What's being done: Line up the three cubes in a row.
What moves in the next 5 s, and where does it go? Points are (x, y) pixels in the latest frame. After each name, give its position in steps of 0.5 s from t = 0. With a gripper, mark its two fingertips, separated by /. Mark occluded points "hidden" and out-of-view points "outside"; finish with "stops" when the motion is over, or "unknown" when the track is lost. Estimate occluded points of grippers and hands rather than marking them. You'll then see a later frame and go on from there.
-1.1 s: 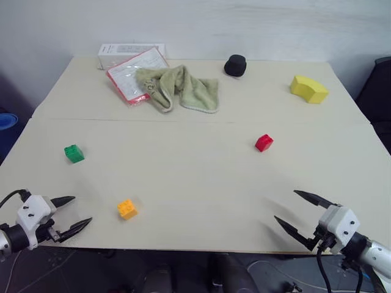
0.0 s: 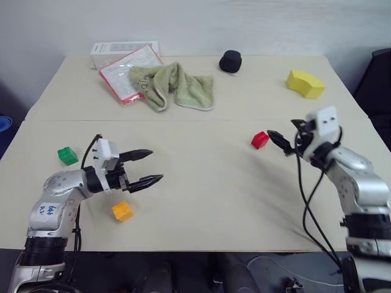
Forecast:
red toy brick: (262, 141) (246, 157) (225, 176) (224, 180) (224, 180) (225, 181) stops
green toy brick: (68, 155) (68, 155) (68, 155) (68, 155) (68, 155) (71, 154) (74, 153) (73, 153) (71, 154) (116, 134) (175, 154)
left gripper: (153, 151)/(164, 176) (157, 158)/(166, 184) (159, 165)/(165, 195) (156, 175)/(161, 205) (119, 173)/(131, 197) (77, 162)/(89, 174) (70, 149)/(75, 154) (67, 150)/(75, 152) (63, 152)/(75, 150) (111, 126)/(119, 133) (177, 144)/(178, 156)
right gripper: (291, 120)/(267, 131) (254, 141)/(243, 153) (217, 169)/(220, 184) (216, 172)/(220, 191) (232, 155)/(230, 187) (252, 162)/(240, 193) (258, 160)/(241, 188) (256, 159)/(238, 187) (254, 158)/(235, 186) (261, 165)/(243, 193) (278, 177)/(259, 204)

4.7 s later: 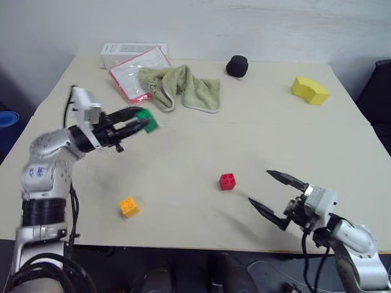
green toy brick: (147, 121) (194, 176) (195, 178) stops
orange toy brick: (128, 207) (128, 207) (131, 207) (134, 207) (134, 207) (130, 208) (137, 201) (146, 189) (155, 178) stops
left gripper: (144, 109)/(150, 121) (199, 167)/(197, 178) (191, 163)/(188, 179) (183, 159)/(180, 180) (114, 170)/(115, 194) (118, 194)/(117, 225) (132, 191)/(131, 215) (143, 180)/(144, 195) (153, 170)/(153, 183) (143, 172)/(142, 188) (122, 177)/(122, 197)
right gripper: (266, 170)/(248, 197) (286, 181)/(267, 209) (287, 183)/(268, 211) (288, 186)/(269, 212) (260, 181)/(245, 212) (254, 183)/(240, 214) (254, 182)/(240, 213) (254, 181)/(240, 211) (255, 181)/(242, 210) (268, 179)/(256, 210) (287, 175)/(278, 209)

